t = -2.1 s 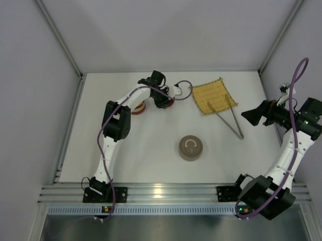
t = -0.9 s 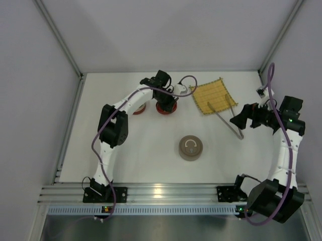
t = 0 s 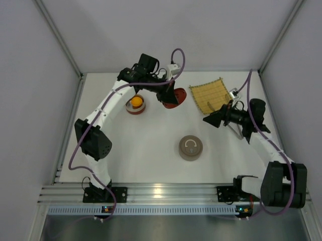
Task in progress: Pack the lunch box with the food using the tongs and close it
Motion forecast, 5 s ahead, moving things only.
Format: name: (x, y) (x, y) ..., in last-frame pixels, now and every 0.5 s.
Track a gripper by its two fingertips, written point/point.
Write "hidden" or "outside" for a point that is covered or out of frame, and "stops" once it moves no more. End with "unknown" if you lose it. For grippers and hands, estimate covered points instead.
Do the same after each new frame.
red round lid: (175, 98) (175, 98) (175, 103) (176, 104) (175, 106) (176, 109) (166, 108) (168, 105) (168, 103) (168, 100) (168, 100)
robot's left gripper: (178, 103)/(178, 103) (177, 104)/(177, 104) (177, 109)/(177, 109) (178, 110)/(178, 110) (177, 111)/(177, 111) (173, 119)/(173, 119) (168, 115)/(168, 115) (171, 109)/(171, 109) (171, 107)/(171, 107) (172, 105)/(172, 105) (171, 105)/(171, 105)
robot's right gripper: (203, 118)/(210, 114) (184, 111)/(184, 110) (177, 112)/(176, 106) (175, 111)/(175, 108) (175, 115)/(176, 106) (175, 119)/(177, 110) (175, 120)/(178, 112) (175, 106)/(177, 103) (174, 104)/(176, 102) (170, 104)/(172, 105) (169, 107)/(174, 108)

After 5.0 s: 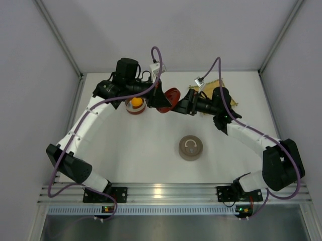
red round lid: (168, 100) (168, 102) (168, 98) (167, 96) (168, 99) (169, 102) (170, 105) (171, 106) stops
robot's left gripper: (172, 105)/(172, 105) (172, 106)/(172, 106) (173, 102)/(173, 102) (171, 98)/(171, 98) (173, 101)/(173, 101) (173, 104)/(173, 104) (172, 107)/(172, 107) stops
robot's right gripper: (169, 108)/(174, 109) (170, 108)/(174, 110) (171, 101)/(173, 104) (170, 97)/(175, 100) (173, 99)/(181, 103) (176, 100)/(178, 100) (176, 101)/(176, 99) (176, 105)/(176, 103) (174, 106)/(174, 105) stops

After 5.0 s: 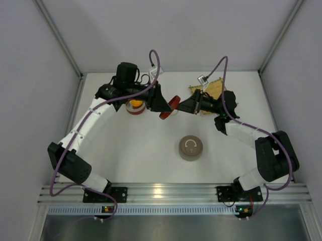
red round lid: (170, 107) (176, 104) (179, 102) (179, 106) (180, 109) (175, 108) (163, 105) (150, 101) (126, 95) (131, 100) (134, 100)
robot's left gripper: (170, 107)/(172, 110) (151, 89)/(159, 101) (173, 109)/(175, 123) (186, 113)/(186, 121) (184, 111)/(185, 117) (180, 113)/(180, 113) (180, 115)/(180, 115) (155, 102)/(155, 102) (124, 94)/(124, 94) (129, 97)/(129, 97) (131, 98)/(131, 98)
robot's right gripper: (174, 107)/(174, 107) (181, 103)/(181, 104) (183, 103)/(183, 104) (183, 108)/(183, 108) (182, 110)/(183, 111) (182, 110)/(183, 111) (180, 103)/(184, 118) (197, 89)/(200, 102) (211, 90)/(214, 102) stops

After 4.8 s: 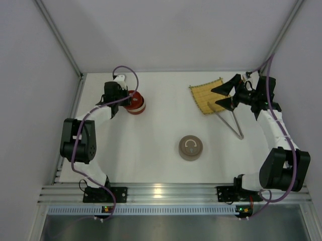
red round lid: (133, 100) (136, 100) (136, 99) (137, 99) (137, 99) (137, 100) (140, 101) (146, 121) (155, 142) (161, 153) (160, 151)
red round lunch container: (135, 104) (136, 104) (136, 104) (137, 103) (137, 103) (137, 103) (140, 103) (146, 124) (155, 145) (161, 155) (160, 153)
robot's left gripper: (130, 98)/(131, 98) (134, 99)/(134, 99) (135, 98)/(135, 98) (136, 99)/(136, 99) (136, 99)/(137, 99) (136, 98)/(137, 99) (139, 99)/(140, 100) (143, 114)/(144, 114) (157, 147)/(157, 147) (160, 151)/(160, 151) (159, 148)/(159, 149)

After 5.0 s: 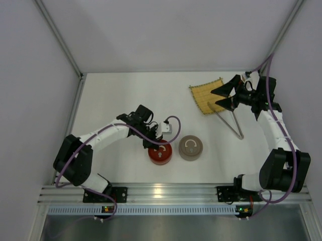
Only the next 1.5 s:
robot's left gripper: (159, 148)/(159, 149) (159, 144)/(159, 147) (157, 140)/(158, 145) (155, 127)/(158, 136)

